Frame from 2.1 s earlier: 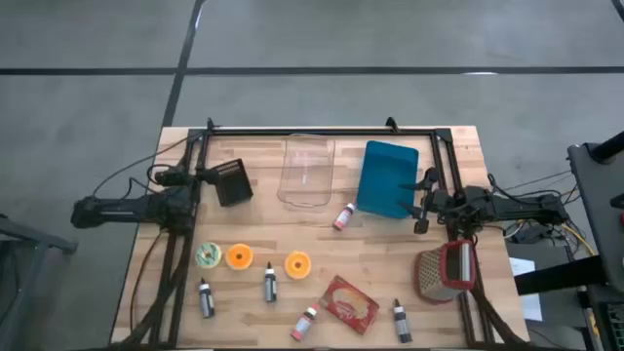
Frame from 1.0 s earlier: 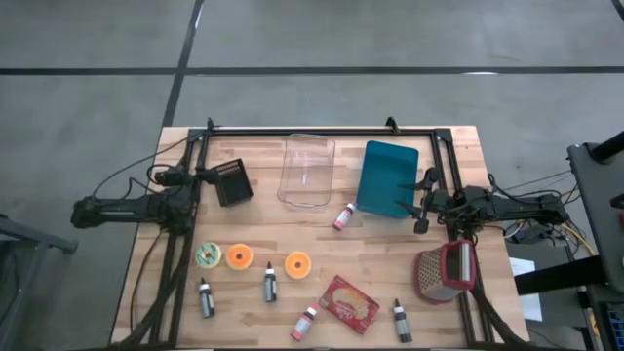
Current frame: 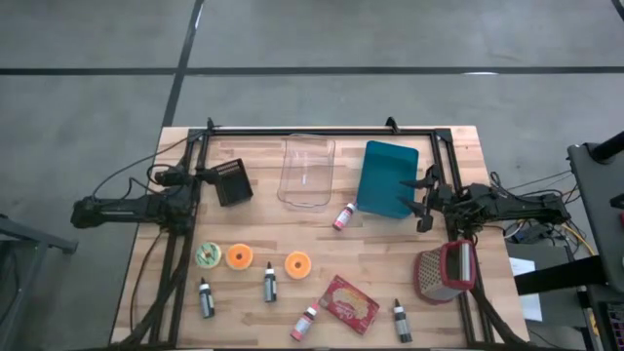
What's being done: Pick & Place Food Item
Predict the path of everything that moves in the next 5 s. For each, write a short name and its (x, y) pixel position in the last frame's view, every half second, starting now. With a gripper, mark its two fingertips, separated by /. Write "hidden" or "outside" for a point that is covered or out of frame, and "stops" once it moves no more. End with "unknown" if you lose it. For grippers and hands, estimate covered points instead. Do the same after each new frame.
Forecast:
robot's right gripper: (397, 197)/(400, 183) (387, 190)/(390, 176) (364, 200)/(365, 185) (357, 208)/(353, 195) (348, 215)/(342, 203) (347, 222)/(341, 211) (345, 224)/(339, 213) stops

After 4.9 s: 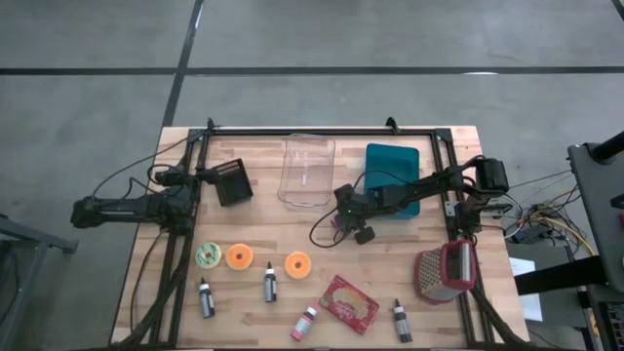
pink bottle with white label: (344, 216) hidden (369, 192) hidden hidden hidden hidden hidden hidden (387, 209) (387, 209)
robot's right gripper: (341, 223)/(338, 216) (339, 215)/(336, 207) (363, 196)/(365, 188) (385, 196)/(388, 188) (384, 206)/(386, 198) (382, 205)/(384, 197) (381, 207)/(383, 197) (375, 195)/(378, 185) (368, 207)/(374, 199) (375, 254)/(382, 245) (383, 286)/(392, 278)

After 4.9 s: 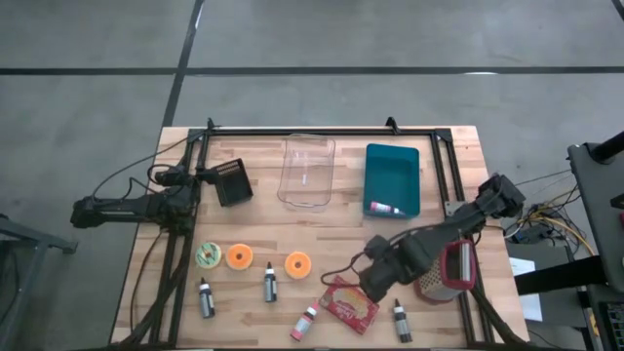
black bottle with grey label: (402, 323) (402, 323) (402, 323) (402, 323) (402, 323) (405, 322) (407, 322) (409, 320) (408, 313) (408, 309) hidden
robot's right gripper: (383, 278)/(391, 270) (389, 302)/(399, 295) (391, 302)/(400, 295) (392, 304)/(401, 298) (392, 305)/(401, 299) (392, 307)/(400, 300) (396, 305)/(399, 303) (396, 304)/(398, 303) (392, 305)/(393, 303) (385, 278)/(386, 277) (375, 251)/(376, 249)

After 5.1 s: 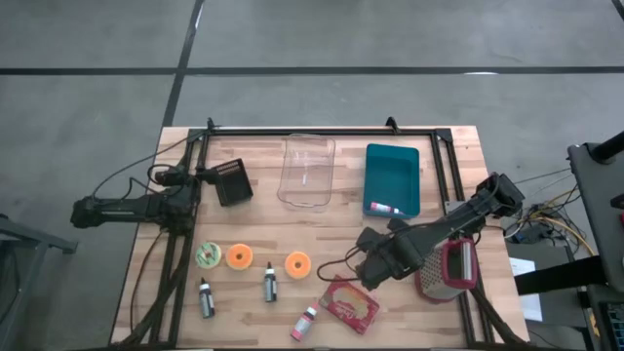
black bottle with grey label: hidden hidden hidden hidden hidden (397, 183) hidden hidden (381, 169) stops
robot's right gripper: (375, 250)/(376, 249) (376, 250)/(376, 249) (376, 250)/(376, 249) (376, 241)/(376, 241) (385, 220)/(386, 220) (402, 171)/(402, 171) (391, 153)/(391, 153) (386, 155)/(386, 155) (382, 159)/(382, 159) (379, 160)/(384, 158) (377, 150)/(384, 147)

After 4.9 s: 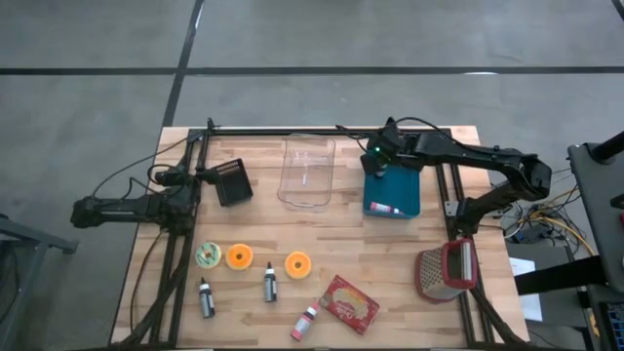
robot's right gripper: (379, 152)/(385, 149) (358, 165)/(363, 160) (347, 208)/(348, 203) (337, 246)/(334, 238) (336, 258)/(332, 250) (322, 277)/(317, 270) (323, 292)/(317, 286) (324, 297)/(318, 290) (323, 287)/(317, 280) (319, 268)/(313, 262) (317, 254)/(312, 247)

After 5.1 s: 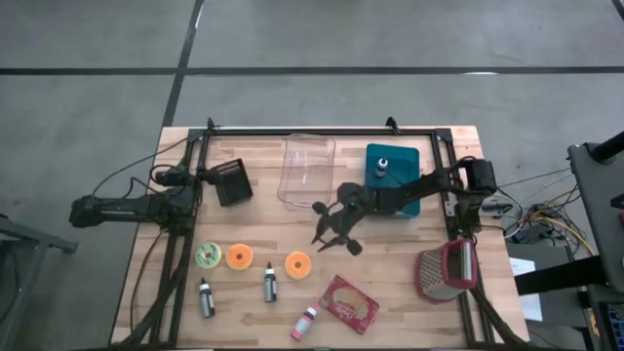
robot's right gripper: (317, 252)/(312, 246) (323, 271)/(317, 265) (320, 288)/(314, 282) (319, 298)/(313, 292) (319, 307)/(313, 301) (316, 310)/(311, 304) (316, 310)/(312, 306) stops

